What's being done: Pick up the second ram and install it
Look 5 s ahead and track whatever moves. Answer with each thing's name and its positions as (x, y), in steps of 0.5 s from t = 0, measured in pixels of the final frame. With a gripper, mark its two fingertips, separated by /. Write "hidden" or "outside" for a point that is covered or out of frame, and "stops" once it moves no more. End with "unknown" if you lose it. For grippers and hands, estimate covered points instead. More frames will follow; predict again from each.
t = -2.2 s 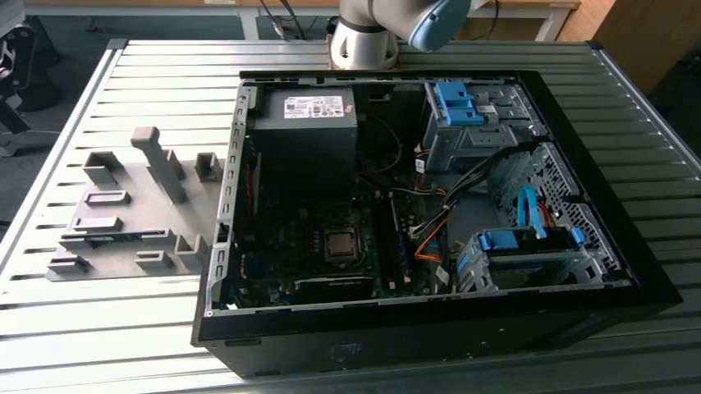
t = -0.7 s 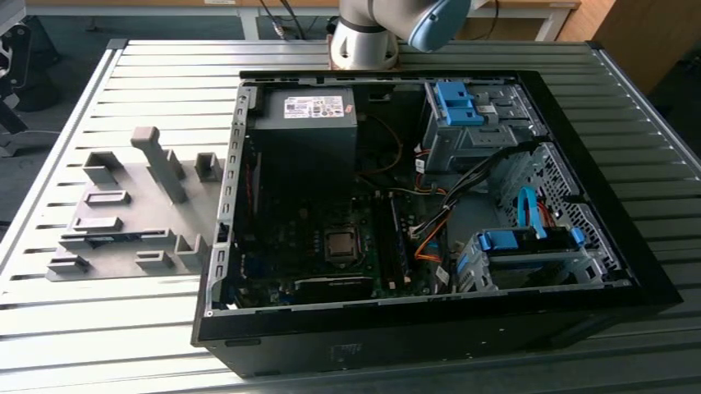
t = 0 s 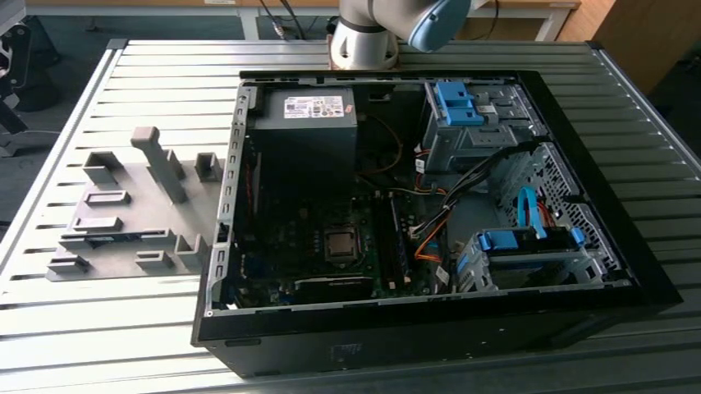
gripper: (14, 139)/(13, 140) (14, 139)/(13, 140) (12, 140)/(12, 140) (11, 140)/(11, 140) (11, 140)/(10, 141) (10, 141)/(10, 141) (10, 142)/(9, 142) (9, 142)/(9, 143) (14, 137)/(4, 148) (18, 138)/(5, 153) (23, 145)/(10, 160)

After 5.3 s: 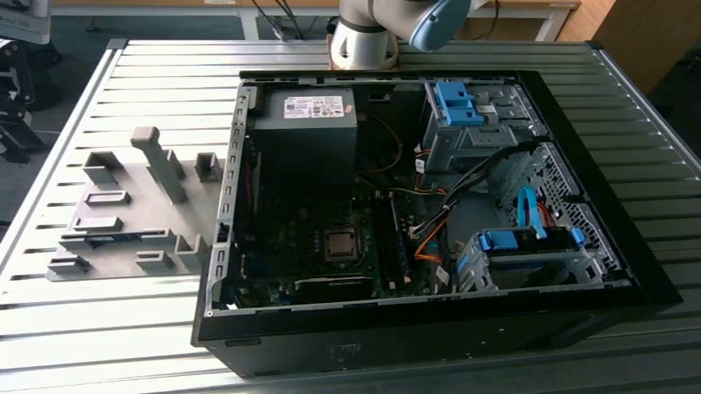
gripper: (30, 157)/(18, 172) (31, 158)/(19, 173) (32, 161)/(20, 176) (32, 162)/(21, 177) (33, 163)/(21, 177) (34, 164)/(22, 179) (34, 165)/(23, 180) (35, 167)/(24, 182) stops

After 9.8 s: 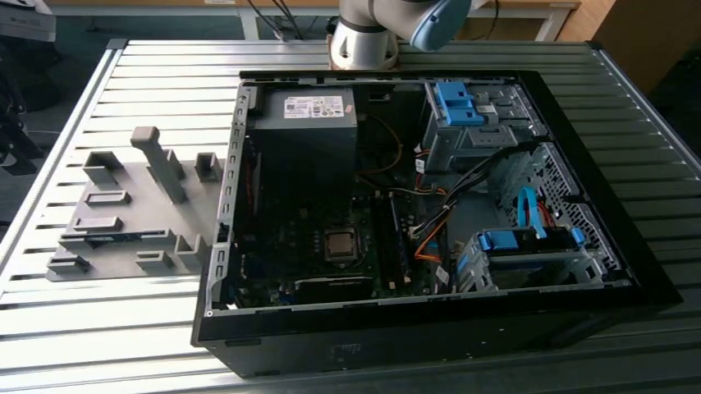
gripper: (29, 169)/(24, 184) (29, 169)/(24, 184) (28, 170)/(24, 184) (28, 170)/(24, 185) (29, 170)/(24, 185) (29, 170)/(24, 184) (30, 157)/(18, 195) stops

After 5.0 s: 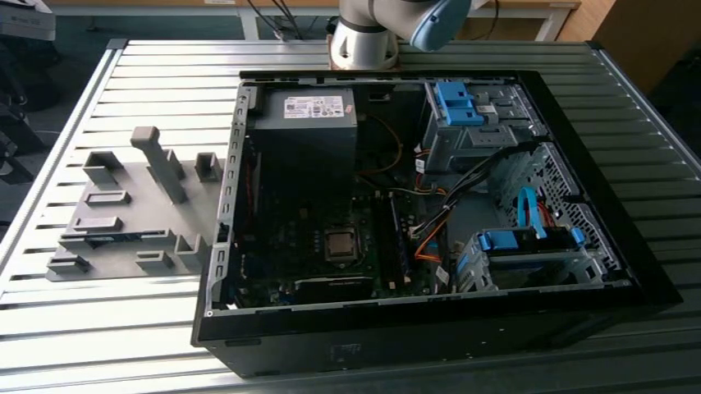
gripper: (30, 158)/(19, 194) (30, 161)/(21, 192) (30, 161)/(20, 192) (30, 161)/(20, 192) (30, 162)/(21, 191) (29, 167)/(23, 187) stops

